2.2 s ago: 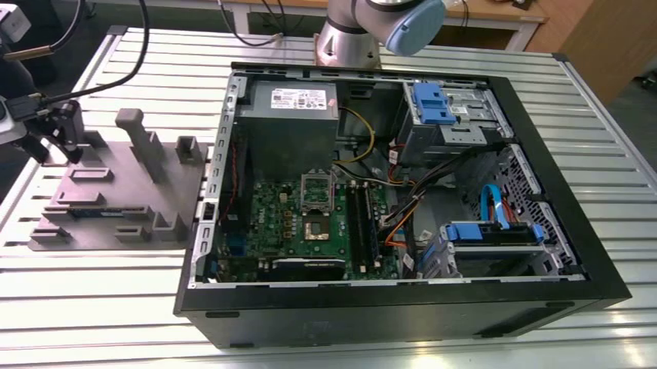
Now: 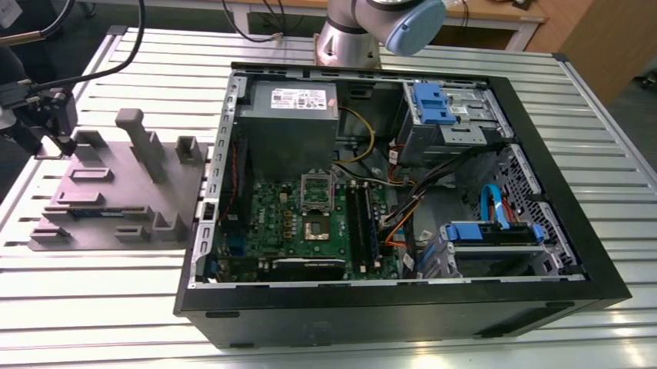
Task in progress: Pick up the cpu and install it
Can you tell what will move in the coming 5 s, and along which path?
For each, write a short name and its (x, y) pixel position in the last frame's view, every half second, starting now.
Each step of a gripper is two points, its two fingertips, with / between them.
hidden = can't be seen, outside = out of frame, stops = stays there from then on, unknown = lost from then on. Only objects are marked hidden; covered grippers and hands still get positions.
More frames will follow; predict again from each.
silver square CPU: (53, 155) (53, 155) (53, 154) (50, 151) (48, 149) (45, 146) (43, 143) (42, 142) (41, 141) (38, 139) (35, 136)
gripper: (76, 159)/(48, 159) (76, 158)/(48, 159) (77, 159)/(49, 159) (76, 157)/(48, 158) (73, 154)/(44, 154) (70, 150)/(41, 150) (69, 149)/(40, 150) (68, 149)/(40, 149) (68, 148)/(39, 148) (66, 146)/(37, 146) (64, 143)/(34, 143)

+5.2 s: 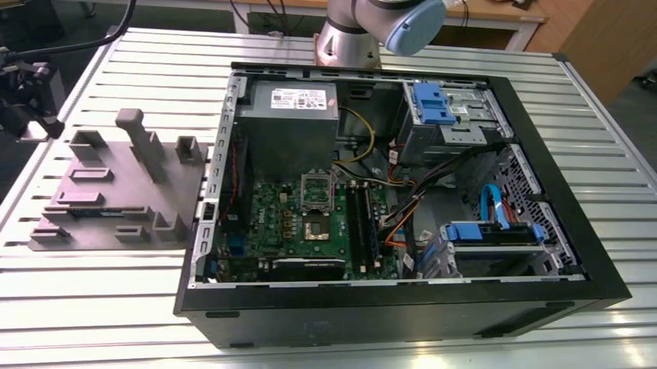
silver square CPU: (34, 134) (31, 131) (29, 128) (27, 125) (27, 125) (27, 124) (27, 124) (26, 124) (25, 122) (21, 118) (16, 113)
gripper: (63, 142)/(33, 142) (61, 139)/(31, 139) (58, 136)/(28, 136) (56, 133)/(25, 134) (55, 133)/(25, 133) (55, 133)/(25, 133) (56, 133)/(25, 133) (56, 133)/(26, 133) (55, 131)/(24, 132) (52, 127)/(20, 127) (47, 122)/(15, 122)

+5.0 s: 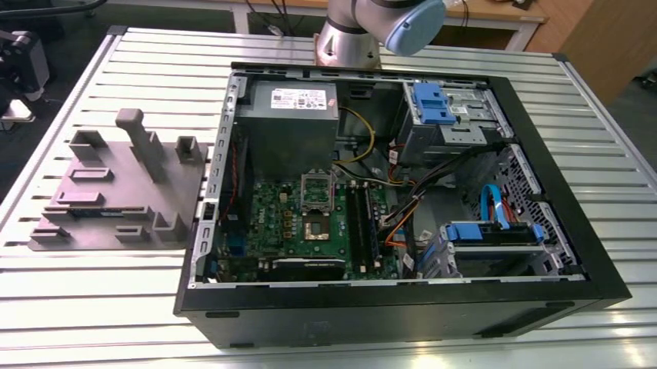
silver square CPU: (16, 113) (15, 110) (14, 107) (14, 106) (14, 106) (14, 104) (12, 103) (10, 98) (7, 94) (4, 90) (3, 88)
gripper: (47, 122)/(15, 122) (43, 116)/(10, 117) (42, 116)/(10, 116) (42, 115)/(10, 116) (44, 116)/(11, 116) (45, 116)/(12, 116) (43, 114)/(11, 114) (39, 108)/(6, 108) (34, 103)/(1, 103) stops

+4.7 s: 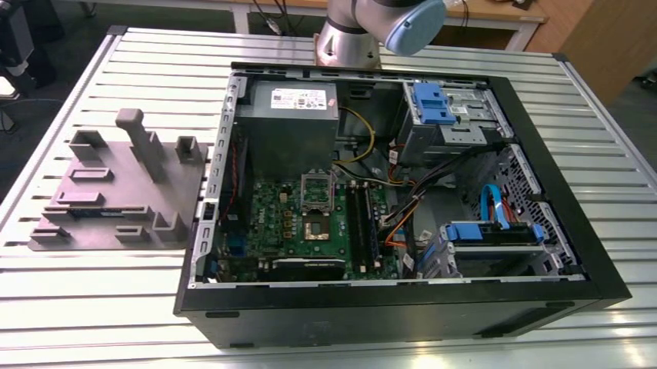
silver square CPU: (3, 88) (3, 88) (5, 87) (6, 86) (6, 85) (10, 84) (14, 84) (16, 84) stops
gripper: (33, 100)/outside (33, 100)/outside (36, 100)/(2, 101) (37, 100)/(3, 100) (35, 97)/(1, 97) (38, 97)/(4, 97) (44, 97)/(10, 97) stops

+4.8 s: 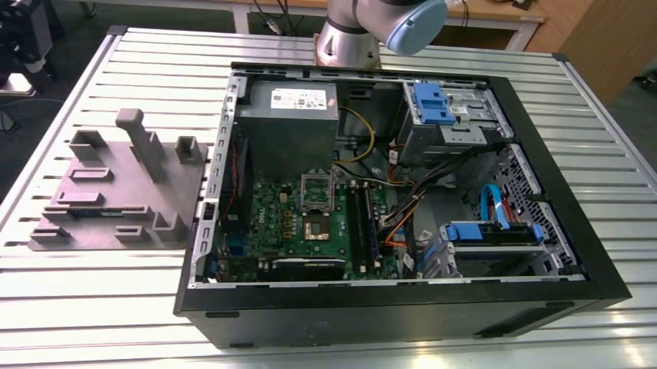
silver square CPU: (20, 84) (21, 84) (24, 84) (26, 84) (28, 84) (30, 84) stops
gripper: (48, 97)/(14, 97) (50, 97)/(15, 97) (53, 97)/(18, 97) (54, 97)/(20, 97) (56, 97)/(22, 97) (57, 97)/(23, 97) stops

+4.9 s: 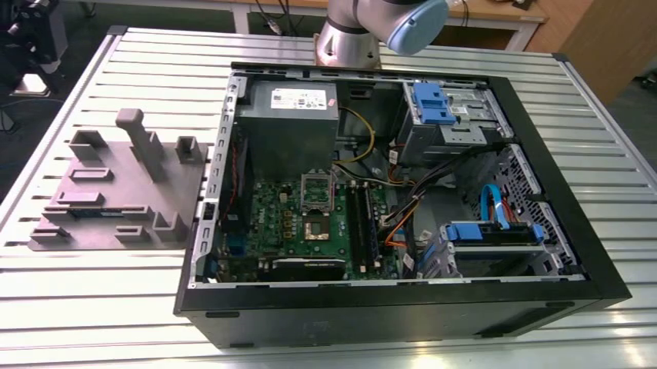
silver square CPU: (34, 84) (35, 84) (36, 84) (38, 84) (39, 84) (40, 84) (42, 84) (45, 84) (48, 84) stops
gripper: (62, 97)/(28, 97) (63, 97)/(28, 97) (64, 97)/(30, 97) (66, 97)/(31, 97) (67, 97)/(33, 97) (68, 97)/(34, 97) (70, 97)/(36, 97) (74, 97)/(40, 97) stops

